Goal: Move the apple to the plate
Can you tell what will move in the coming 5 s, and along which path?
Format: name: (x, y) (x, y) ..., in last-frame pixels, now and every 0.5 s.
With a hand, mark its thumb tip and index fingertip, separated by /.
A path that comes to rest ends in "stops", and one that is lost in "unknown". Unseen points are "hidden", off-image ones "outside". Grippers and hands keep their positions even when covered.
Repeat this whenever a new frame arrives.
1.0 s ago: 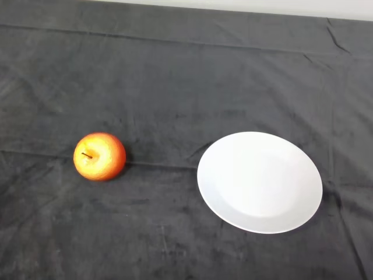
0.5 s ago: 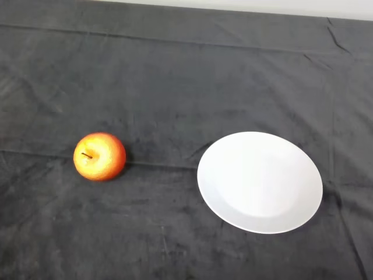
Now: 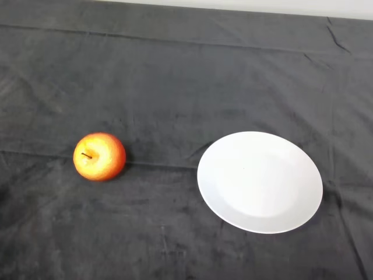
red and yellow apple: (100, 156) (100, 156) (100, 156) (100, 156) (100, 156) (111, 158) (138, 159) (160, 159) (174, 134) (202, 135) (229, 152)
black robot hand: outside (22, 188)/(0, 120) (62, 185)/(0, 110) (97, 193)/(14, 106) (128, 199)/(63, 103) (139, 188)/(104, 110) (159, 185)/(153, 128) (181, 186)/(179, 129) (196, 163)/(194, 102) (219, 166)/(225, 103) (241, 184)/(259, 124)

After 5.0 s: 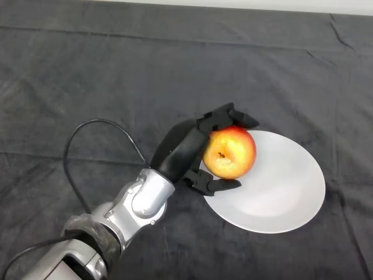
red and yellow apple: (229, 152) (232, 171) (238, 156) (240, 172) stops
black robot hand: (241, 184)/(259, 124) (240, 204)/(264, 145) (242, 206)/(254, 106) (216, 195)/(223, 89) (170, 185)/(165, 60) (128, 188)/(79, 71) (76, 181)/(0, 76) (45, 176)/(0, 93) outside outside outside

